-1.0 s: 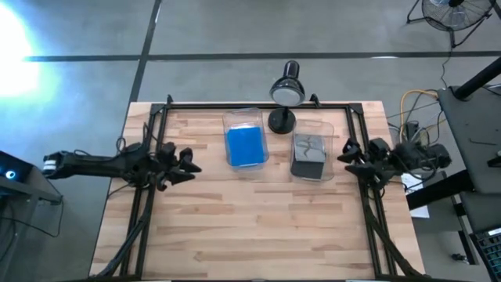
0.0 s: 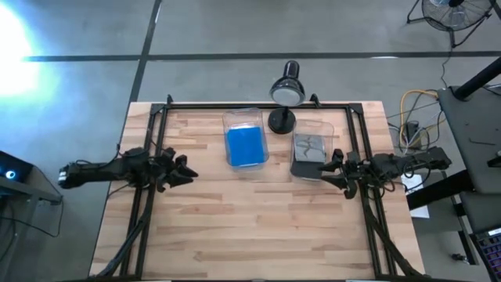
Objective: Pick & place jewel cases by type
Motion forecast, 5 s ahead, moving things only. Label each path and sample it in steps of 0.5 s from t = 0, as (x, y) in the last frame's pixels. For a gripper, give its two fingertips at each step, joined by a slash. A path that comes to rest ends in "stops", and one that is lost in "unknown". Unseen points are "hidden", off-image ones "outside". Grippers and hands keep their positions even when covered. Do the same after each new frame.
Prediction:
robot's right gripper: (320, 177)/(317, 169) (320, 177)/(317, 169) (320, 177)/(317, 169) (320, 177)/(317, 169) (319, 174)/(318, 164) (317, 166)/(318, 156) stops

